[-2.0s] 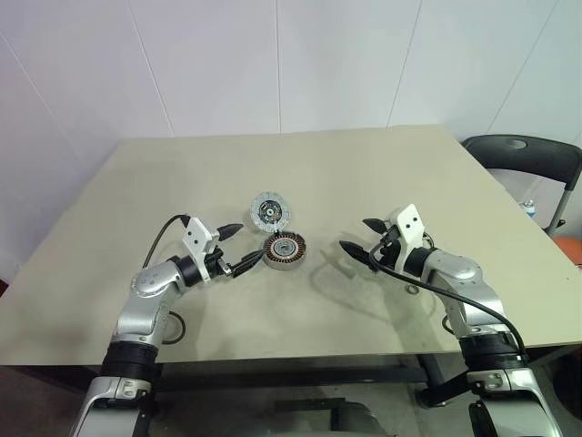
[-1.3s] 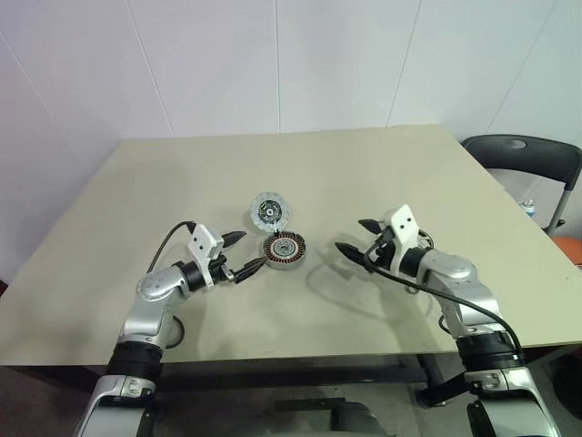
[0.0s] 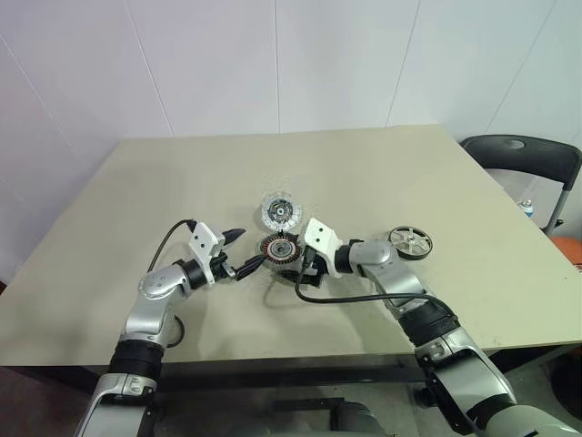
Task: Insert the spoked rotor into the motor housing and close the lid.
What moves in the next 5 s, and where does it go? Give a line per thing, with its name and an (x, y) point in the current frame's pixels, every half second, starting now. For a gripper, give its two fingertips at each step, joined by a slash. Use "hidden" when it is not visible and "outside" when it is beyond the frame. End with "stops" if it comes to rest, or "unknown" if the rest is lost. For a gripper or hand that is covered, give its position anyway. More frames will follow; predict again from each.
motor housing with copper coils: (280, 251) (279, 250) (276, 249) (276, 249) (276, 248) (280, 242) (283, 241) (282, 247) (280, 248) (279, 245) (287, 238)
round gray motor lid: (281, 212) (281, 211) (279, 209) (280, 208) (280, 208) (306, 208) (317, 213) (310, 216) (309, 216) (316, 219) (332, 232)
spoked rotor: (410, 243) (407, 242) (405, 241) (405, 241) (405, 241) (406, 241) (406, 241) (405, 241) (404, 241) (401, 239) (399, 239)
right gripper: (295, 239)/(276, 272) (294, 244)/(283, 269) (293, 248)/(285, 261) (292, 249)/(287, 257) (290, 249)/(284, 260) (287, 247)/(283, 259) (293, 246)/(288, 258) (299, 249)/(296, 261) (294, 246)/(291, 258) stops

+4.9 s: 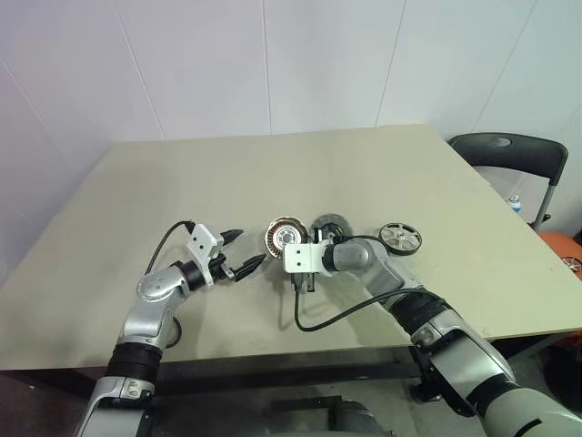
motor housing with copper coils: (286, 238) (290, 241) (308, 267) (308, 275) stops
round gray motor lid: (331, 233) (336, 230) (351, 245) (346, 242) stops
small metal ring: hidden hidden (401, 283) hidden hidden hidden (404, 285) (404, 285) (393, 287) (382, 288) (377, 288)
right gripper: (294, 248)/(289, 259) (300, 250)/(296, 262) (320, 271)/(316, 283) (321, 275)/(315, 303) (350, 266)/(341, 293) (387, 255)/(376, 277) (414, 258)/(399, 275) (418, 270)/(401, 284) (408, 274)/(393, 290) (399, 276)/(385, 290) (389, 276)/(376, 291)

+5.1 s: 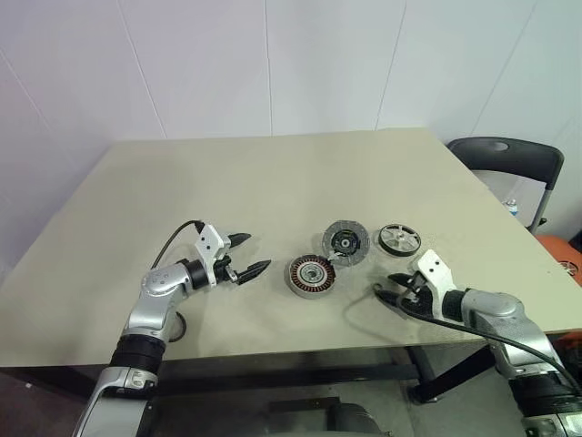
round gray motor lid: (346, 243) (345, 242) (346, 243) (346, 243) (345, 242) (344, 241) (329, 239) (333, 239) (328, 237) stops
small metal ring: (376, 288) (372, 289) (376, 286) (379, 285) (370, 278) (356, 266) (327, 263) (322, 263) (309, 260) (311, 268) (315, 271)
right gripper: (387, 276)/(375, 291) (369, 280)/(366, 289) (378, 275)/(371, 286) (381, 277)/(374, 288) (372, 272)/(366, 282) (356, 261)/(352, 270) (325, 258)/(324, 270) (322, 257)/(319, 269) (309, 254)/(305, 264) (309, 262)/(306, 272) (313, 265)/(310, 276)

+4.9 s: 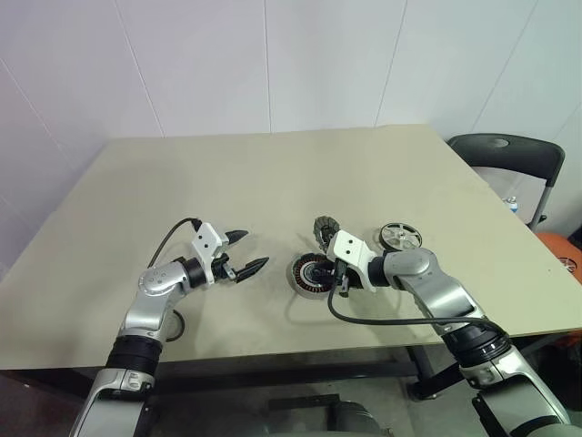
right gripper: (313, 265)/(310, 276) (313, 265)/(310, 276) (314, 265)/(311, 276) (314, 265)/(311, 276) (314, 265)/(311, 276) (314, 261)/(311, 277) (315, 260)/(312, 277) (316, 256)/(311, 264) (317, 207)/(314, 210) (397, 188)/(389, 198) (415, 220)/(400, 244)

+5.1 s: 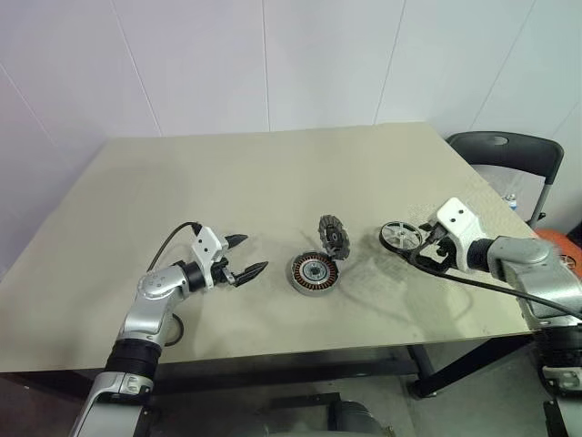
spoked rotor: (401, 238) (400, 238) (400, 238) (406, 235) (409, 229) (386, 209) (344, 220) (322, 245) (323, 264) (319, 266) (314, 269)
right gripper: (418, 227)/(402, 253) (405, 242)/(387, 268) (403, 244)/(391, 261) (403, 244)/(398, 252) (398, 238)/(395, 245) (376, 223)/(371, 230) (340, 236)/(335, 244) (324, 258)/(321, 266) (330, 277)/(326, 286) (327, 277)/(324, 287) (320, 254)/(322, 275)

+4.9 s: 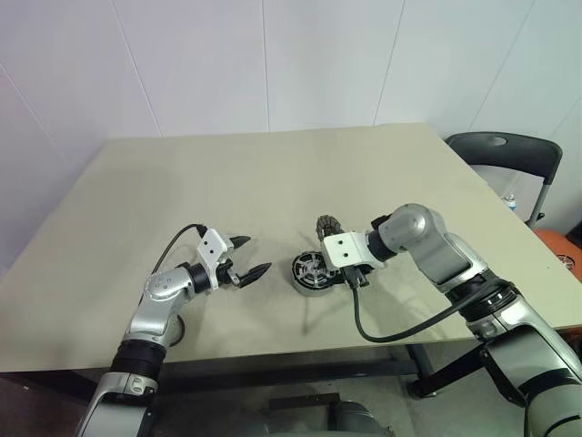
motor housing with copper coils: (314, 274) (314, 274) (311, 273) (309, 273) (306, 274) (302, 274) (302, 274) (301, 275) (302, 275) stops
round gray motor lid: (332, 237) (331, 236) (329, 233) (327, 234) (325, 235) (324, 236) (320, 236) (317, 237) (315, 237) (317, 235) (320, 233)
spoked rotor: (314, 269) (314, 269) (312, 269) (310, 270) (307, 270) (303, 270) (302, 271) (301, 271) (302, 271) stops
left gripper: (251, 238)/(272, 263) (251, 239)/(272, 264) (252, 239)/(272, 264) (252, 239)/(272, 264) (252, 239)/(273, 264) (252, 239)/(273, 264) (252, 239)/(273, 264) (253, 239)/(273, 264) (259, 240)/(278, 264) (283, 246)/(296, 262) (307, 253)/(314, 259)
right gripper: (322, 258)/(326, 282) (310, 239)/(304, 247) (324, 236)/(319, 247) (319, 244)/(314, 254) (315, 251)/(309, 260) (308, 255)/(304, 262) (301, 258)/(297, 266) (294, 261)/(291, 271) (294, 258)/(290, 267) (310, 249)/(305, 257) (326, 239)/(320, 247)

